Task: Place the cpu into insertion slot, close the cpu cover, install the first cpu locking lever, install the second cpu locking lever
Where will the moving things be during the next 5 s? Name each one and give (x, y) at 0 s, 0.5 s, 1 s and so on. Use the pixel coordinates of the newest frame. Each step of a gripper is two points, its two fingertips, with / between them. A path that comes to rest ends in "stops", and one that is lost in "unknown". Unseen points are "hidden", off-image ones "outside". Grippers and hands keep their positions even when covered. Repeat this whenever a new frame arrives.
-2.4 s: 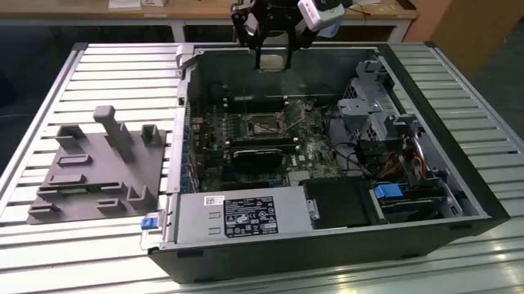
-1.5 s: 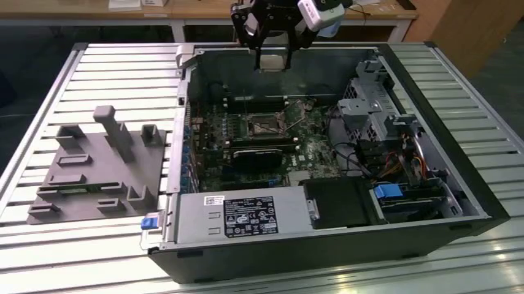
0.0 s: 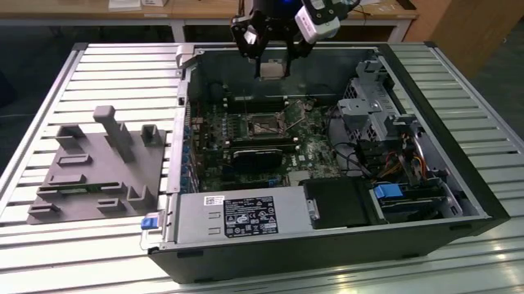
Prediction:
silver CPU chip: (272, 71) (271, 75) (271, 78) (271, 81) (271, 83) (271, 85) (272, 87) (272, 89) (272, 90) stops
gripper: (285, 73)/(260, 73) (284, 77)/(260, 77) (283, 81)/(260, 81) (283, 83)/(259, 84) (283, 86)/(259, 86) (283, 88)/(260, 86) (284, 90)/(261, 87) (284, 92)/(262, 88) (285, 95)/(263, 89) (285, 97)/(263, 90) (285, 99)/(264, 91)

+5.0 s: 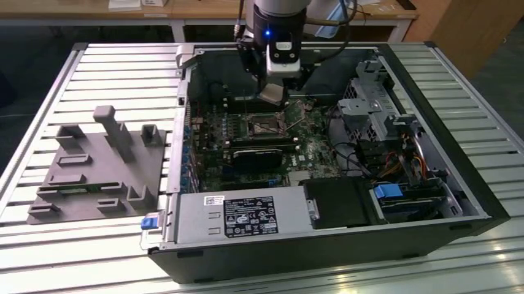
silver CPU chip: (273, 94) (273, 95) (273, 96) (273, 97) (273, 99) (272, 100) (272, 101) (272, 103) stops
gripper: (285, 99)/(264, 91) (285, 101)/(266, 92) (285, 103)/(267, 92) (285, 104)/(268, 93) (285, 106)/(269, 93) (284, 108)/(270, 95) (284, 109)/(271, 96) (282, 111)/(271, 97) (281, 112)/(271, 98) stops

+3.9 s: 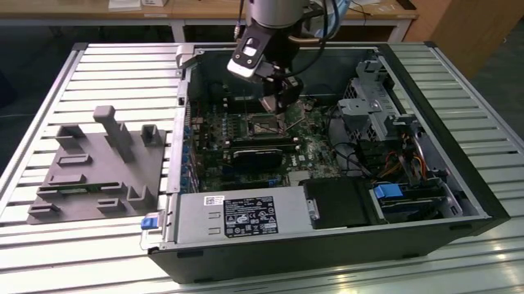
silver CPU chip: (272, 104) (272, 105) (271, 106) (271, 107) (271, 108) (270, 110) (269, 111) stops
gripper: (281, 112)/(271, 97) (280, 113)/(271, 98) (279, 114)/(272, 99) (278, 116)/(272, 100) (277, 118)/(271, 102) (275, 120)/(270, 105) (275, 121)/(270, 106) (274, 122)/(270, 107) stops

